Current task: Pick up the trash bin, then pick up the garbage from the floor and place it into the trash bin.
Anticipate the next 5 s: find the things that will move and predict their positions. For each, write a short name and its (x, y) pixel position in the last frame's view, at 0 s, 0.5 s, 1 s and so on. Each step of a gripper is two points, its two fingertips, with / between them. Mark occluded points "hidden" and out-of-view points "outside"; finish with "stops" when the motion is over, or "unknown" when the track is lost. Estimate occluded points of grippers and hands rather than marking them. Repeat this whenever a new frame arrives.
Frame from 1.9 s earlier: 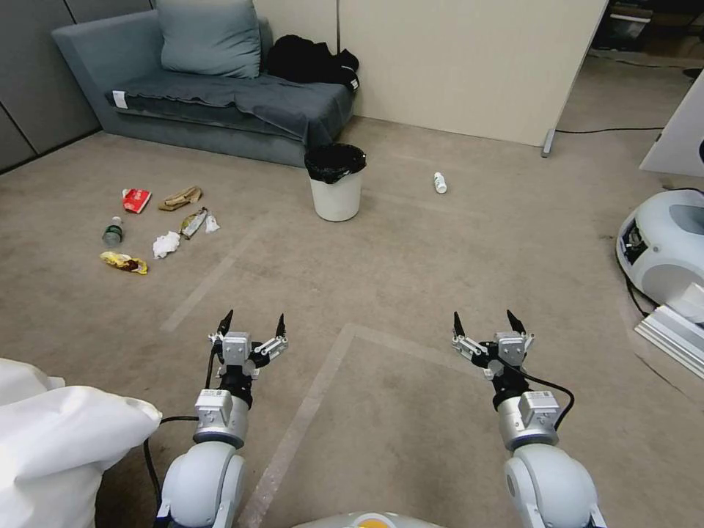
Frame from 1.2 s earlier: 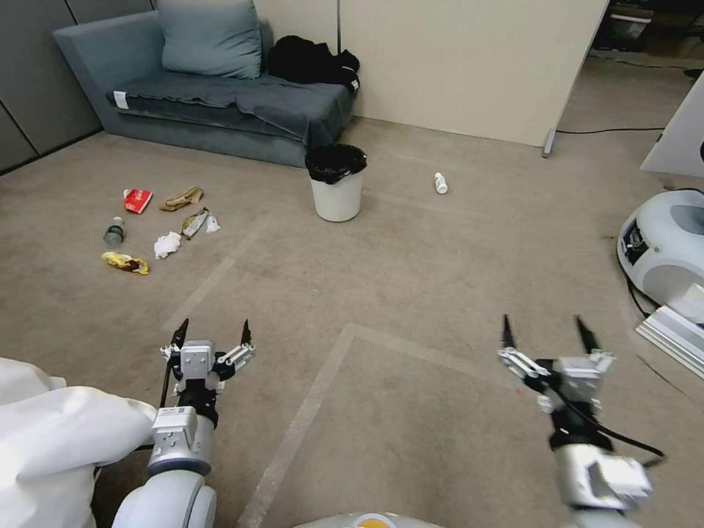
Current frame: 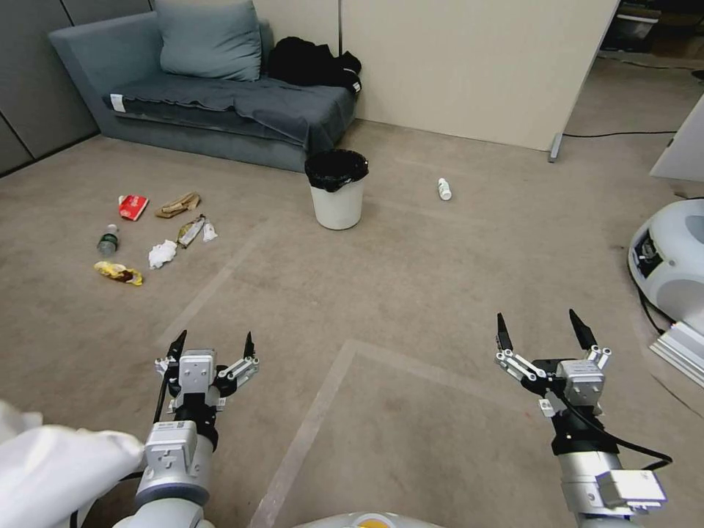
white trash bin with black liner: (337, 189) (334, 206) (331, 228) (327, 266) (324, 313) (322, 344) (321, 350) stops
small white bottle with green label: (444, 189) (449, 204) (454, 223) (465, 255) (479, 292) (488, 315) (490, 320) stops
small white plastic wrapper: (209, 231) (197, 251) (183, 277) (158, 323) (130, 378) (112, 414) (109, 421) stops
robot's left gripper: (185, 334)/(248, 333) (190, 333)/(253, 334) (187, 332)/(252, 333) (188, 332)/(253, 333) (186, 333)/(251, 333) (189, 334)/(253, 335) (201, 340)/(263, 341) (228, 317)/(281, 318) (238, 315)/(284, 314) (243, 313)/(286, 309) (254, 321)/(292, 316)
robot's right gripper: (570, 313)/(501, 317) (566, 312)/(497, 317) (564, 311)/(495, 316) (564, 309)/(495, 316) (565, 308)/(496, 314) (566, 305)/(496, 312) (572, 302)/(501, 309) (564, 300)/(495, 309) (554, 305)/(487, 315) (550, 309)/(484, 319) (547, 310)/(482, 320)

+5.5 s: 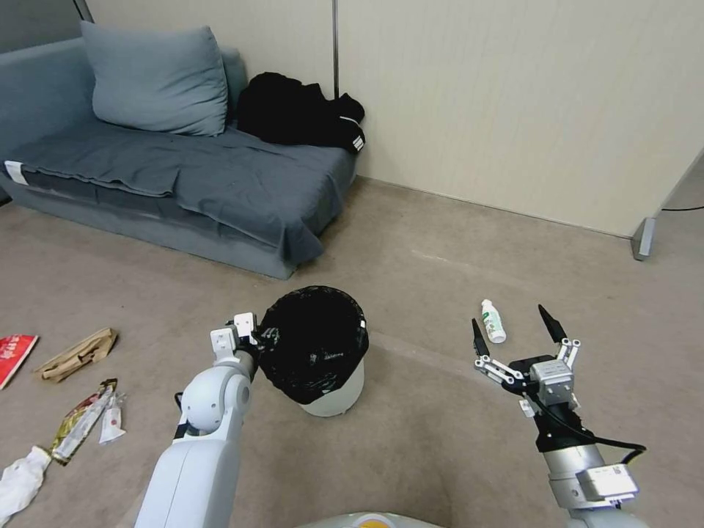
white trash bin with black liner: (315, 350) (313, 348) (319, 352) (320, 347) (318, 340) (323, 354) (327, 353) (332, 353) (330, 354) stops
small white bottle with green label: (493, 321) (497, 323) (494, 322) (492, 321) (491, 320) (491, 320) (499, 345) (508, 367) stops
small white plastic wrapper: (112, 419) (117, 417) (112, 418) (110, 419) (109, 421) (109, 421) (90, 459) (70, 496) stops
robot's left gripper: (261, 339)/(278, 335) (270, 351)/(274, 350) (272, 357)/(273, 357) (267, 328)/(267, 328) (254, 316)/(255, 316) (258, 337)/(259, 337) (262, 334)/(262, 334) (268, 334)/(268, 334) (268, 334)/(269, 334) (263, 335)/(264, 335) (259, 333)/(260, 333)
robot's right gripper: (539, 309)/(475, 322) (545, 300)/(477, 312) (556, 296)/(485, 303) (558, 289)/(487, 294) (546, 286)/(475, 294) (550, 290)/(480, 297) (556, 288)/(487, 294) (566, 284)/(496, 290) (576, 305)/(513, 305) (554, 348)/(505, 347) (526, 367)/(485, 368)

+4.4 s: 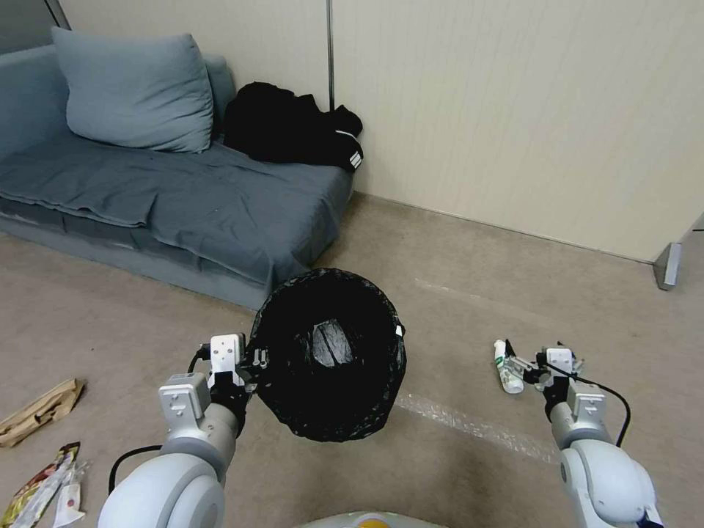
white trash bin with black liner: (328, 354) (325, 354) (324, 354) (324, 357) (322, 358) (324, 359) (329, 362) (334, 365) (336, 370) (334, 371) (330, 364)
small white bottle with green label: (508, 367) (508, 367) (508, 367) (508, 367) (501, 365) (500, 359) (429, 313) (345, 303) (304, 340) (317, 352) (325, 371)
robot's left gripper: (264, 335)/(264, 335) (260, 333)/(260, 333) (260, 335)/(260, 335) (260, 337)/(260, 337) (258, 338)/(259, 338) (261, 339)/(262, 339) (266, 342)/(266, 342) stops
robot's right gripper: (558, 344)/(508, 342) (531, 367)/(489, 367) (515, 356)/(476, 359) (518, 364)/(482, 365) (508, 366)/(487, 367) (502, 362)/(493, 362) (460, 275)/(451, 278) (318, 313)/(309, 323) (301, 339)/(294, 348) (317, 337)/(300, 357) (343, 324)/(307, 368)

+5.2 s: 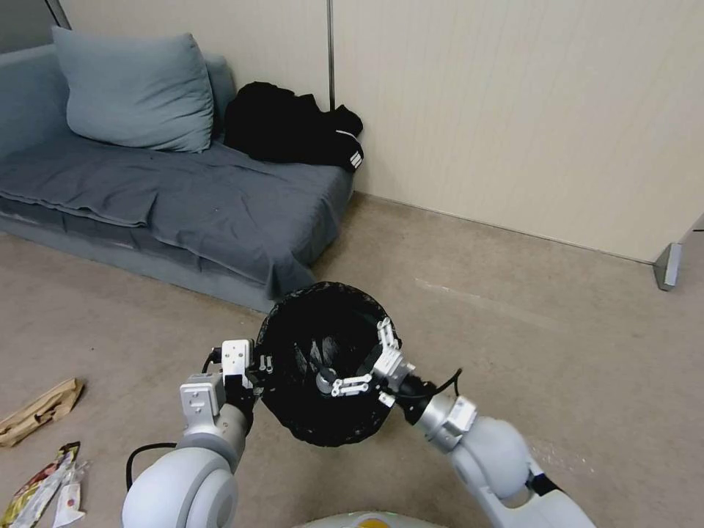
small white bottle with green label: (326, 377) (327, 394) stops
small white plastic wrapper: (70, 496) (70, 496) (102, 466) (134, 437) (168, 408) hidden hidden hidden (417, 343) stops
robot's right gripper: (350, 310)/(312, 357) (494, 217)/(426, 245) (547, 276)/(482, 282) (533, 285)/(471, 288) (529, 287)/(467, 290) (527, 284)/(466, 287) (524, 280)/(463, 284) stops

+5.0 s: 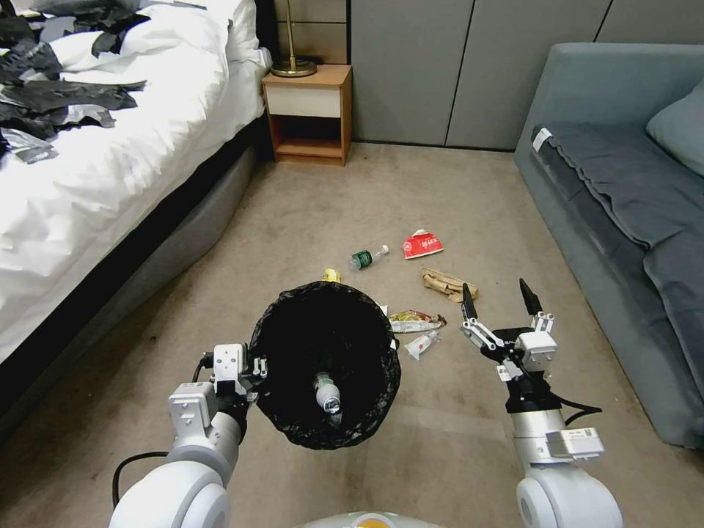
white trash bin with black liner: (326, 364) (323, 361) (321, 359) (319, 356) (316, 358) (315, 364) (313, 366) (312, 373) stops
small white bottle with green label: (327, 393) (324, 389) (324, 387) (321, 384) (318, 386) (316, 392) (316, 395) (315, 399) stops
small white plastic wrapper: (421, 344) (425, 363) (427, 381) (427, 381) (427, 381) (427, 381) (427, 381) (427, 381) (426, 382) (426, 383) (426, 390)
robot's left gripper: (261, 343)/(261, 343) (259, 340)/(259, 340) (257, 338)/(258, 338) (256, 335)/(256, 335) (254, 340)/(254, 340) (252, 346)/(252, 346) (251, 348)/(251, 348) (249, 352)/(249, 352) stops
robot's right gripper: (521, 283)/(466, 288) (520, 283)/(462, 289) (516, 279)/(459, 286) (502, 277)/(447, 284) (435, 328)/(394, 330) (435, 381)/(397, 381) (450, 386)/(413, 385) (443, 372)/(407, 370) (452, 381)/(418, 377) (447, 373)/(421, 369) (442, 384)/(429, 382)

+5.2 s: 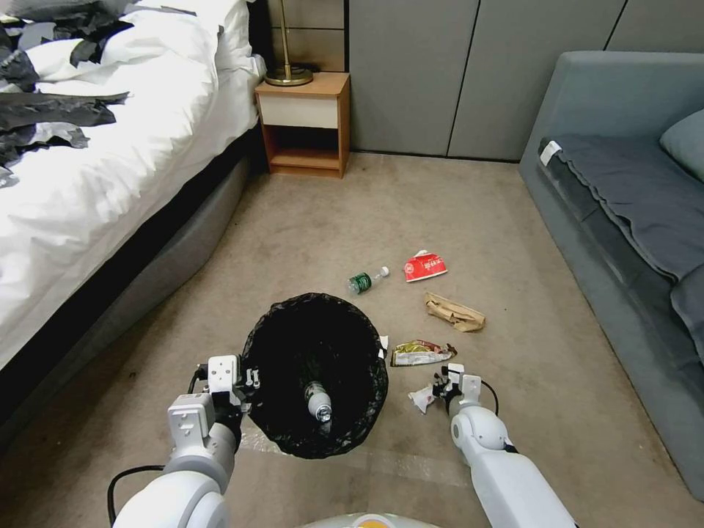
white trash bin with black liner: (315, 375) (318, 371) (320, 372) (324, 375) (327, 375) (328, 374) (329, 372) (326, 373) (321, 374) (318, 369) (316, 365)
small white bottle with green label: (318, 400) (321, 396) (324, 398) (327, 401) (330, 401) (332, 400) (334, 399) (331, 400) (325, 400) (324, 395) (322, 390)
small white plastic wrapper: (427, 395) (432, 399) (415, 322) (374, 295) (326, 361) (323, 374) (319, 387) (314, 396) (309, 398) (307, 394) (306, 389)
robot's left gripper: (252, 354)/(252, 354) (255, 350)/(255, 350) (258, 350)/(258, 350) (264, 354)/(264, 354) (265, 353)/(265, 353) (266, 350)/(267, 350) (269, 349)/(269, 349) (268, 353)/(268, 352) (258, 352)/(258, 352) (258, 343)/(258, 343) (253, 342)/(253, 342)
robot's right gripper: (442, 388)/(434, 387) (443, 386)/(443, 386) (431, 277)/(431, 277) (367, 245)/(366, 245) (322, 311)/(322, 311) (318, 346)/(308, 359) (336, 339)/(308, 378) (349, 295)/(310, 342) (504, 242)/(440, 258) (496, 308)/(439, 316) (482, 307)/(427, 318)

